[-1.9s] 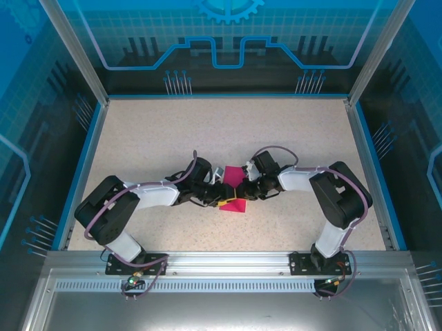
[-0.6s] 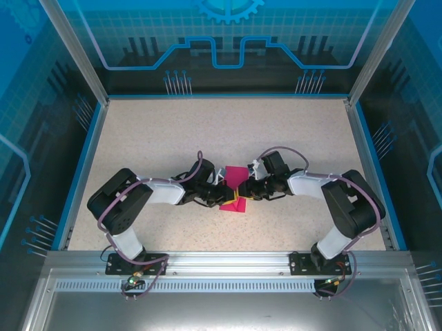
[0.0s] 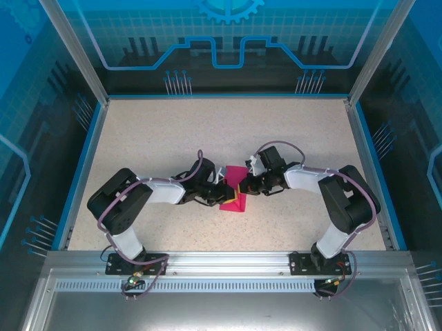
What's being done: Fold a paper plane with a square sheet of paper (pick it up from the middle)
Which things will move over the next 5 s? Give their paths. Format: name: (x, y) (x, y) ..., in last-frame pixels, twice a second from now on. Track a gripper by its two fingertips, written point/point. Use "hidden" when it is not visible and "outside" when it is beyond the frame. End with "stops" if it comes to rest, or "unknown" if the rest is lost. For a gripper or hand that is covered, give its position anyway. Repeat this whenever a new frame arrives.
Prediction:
robot's right gripper: (239, 191)/(239, 191) (243, 192)/(243, 192) (245, 190)/(245, 190) (245, 191)/(245, 191) (245, 189)/(245, 189) (246, 189)/(246, 189) stops

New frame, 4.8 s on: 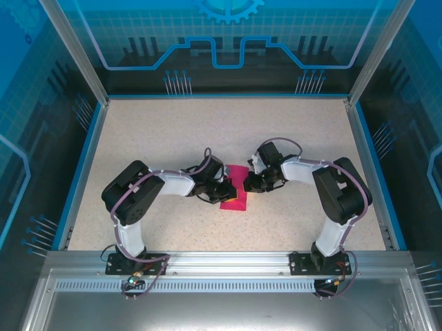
robot's left gripper: (236, 198)/(236, 198) (236, 198)/(236, 198) (236, 198)/(236, 198) (237, 192)/(237, 192) (233, 192)/(233, 192) (223, 186)/(223, 186) (226, 185)/(226, 185) (229, 190)/(229, 190) stops
robot's right gripper: (245, 190)/(246, 190) (246, 183)/(248, 183) (243, 191)/(244, 192) (244, 192)/(244, 192) (244, 192)/(244, 192) (243, 191)/(243, 191) (243, 191)/(243, 191) (241, 191)/(242, 191) (232, 195)/(232, 195) (233, 199)/(233, 199) (236, 201)/(236, 201)

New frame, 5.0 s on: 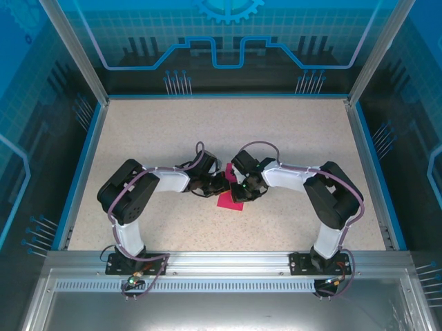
robot's right gripper: (236, 201)/(236, 201) (239, 204)/(239, 204) (247, 210)/(247, 210) (233, 197)/(233, 197) (233, 199)/(233, 199) (241, 210)/(241, 210) (242, 200)/(242, 200) (238, 201)/(238, 201) (248, 190)/(253, 190) (243, 188)/(250, 189) (242, 188)/(243, 188)

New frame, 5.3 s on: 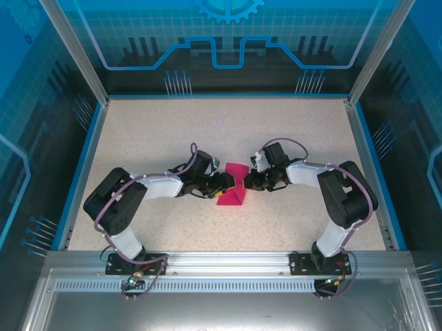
folded pink paper: (233, 185) (233, 186) (234, 185) (216, 171) (191, 162) (195, 169) (209, 175) (217, 179) (218, 181) (218, 183) (224, 186)
robot's left gripper: (225, 191)/(234, 186) (231, 193)/(236, 189) (234, 189)/(235, 189) (224, 166)/(224, 166) (192, 161)/(193, 161) (206, 175)/(207, 175) (217, 182)/(225, 186) (213, 160)/(235, 160) (163, 179)/(183, 167) (162, 180)/(182, 167) (177, 180)/(193, 169)
robot's right gripper: (244, 186)/(244, 187) (243, 188)/(246, 188) (249, 177)/(262, 180) (261, 169)/(281, 173) (269, 172)/(290, 176) (272, 172)/(294, 177) (273, 172)/(294, 178) (262, 171)/(280, 175) (204, 169)/(214, 169) (202, 187)/(211, 185) (221, 197)/(231, 193)

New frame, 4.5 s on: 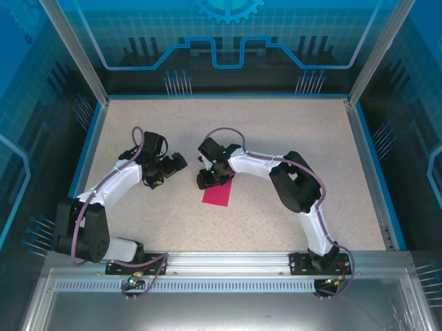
folded pink paper: (218, 183) (224, 186) (229, 189) (234, 192) (234, 192) (234, 194) (233, 191) stops
robot's left gripper: (162, 180)/(182, 167) (177, 180)/(194, 169) (219, 185)/(225, 182) (223, 185)/(228, 183) (229, 185)/(233, 184) (229, 190)/(232, 188) (228, 189)/(232, 188) (227, 183)/(229, 182) (225, 187)/(227, 186) stops
robot's right gripper: (202, 187)/(212, 185) (221, 197)/(231, 192) (241, 195)/(257, 198) (239, 205)/(248, 209) (244, 207)/(246, 208) (244, 209)/(245, 209) (235, 200)/(236, 200) (231, 199)/(232, 199) stops

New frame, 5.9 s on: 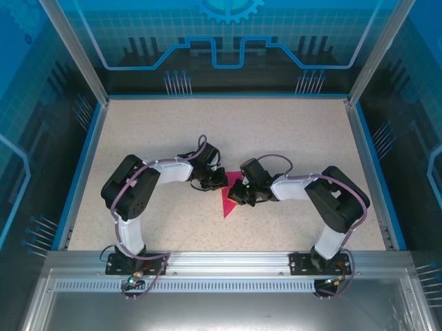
robot's left gripper: (225, 187)/(226, 186) (225, 187)/(226, 186) (211, 175)/(215, 173) (214, 182)/(216, 180) (224, 184)/(226, 183) (224, 185)/(226, 184) (224, 185)/(226, 184) (224, 185)/(226, 184) (226, 190)/(227, 189) (227, 200)/(227, 200) (226, 199)/(226, 199)

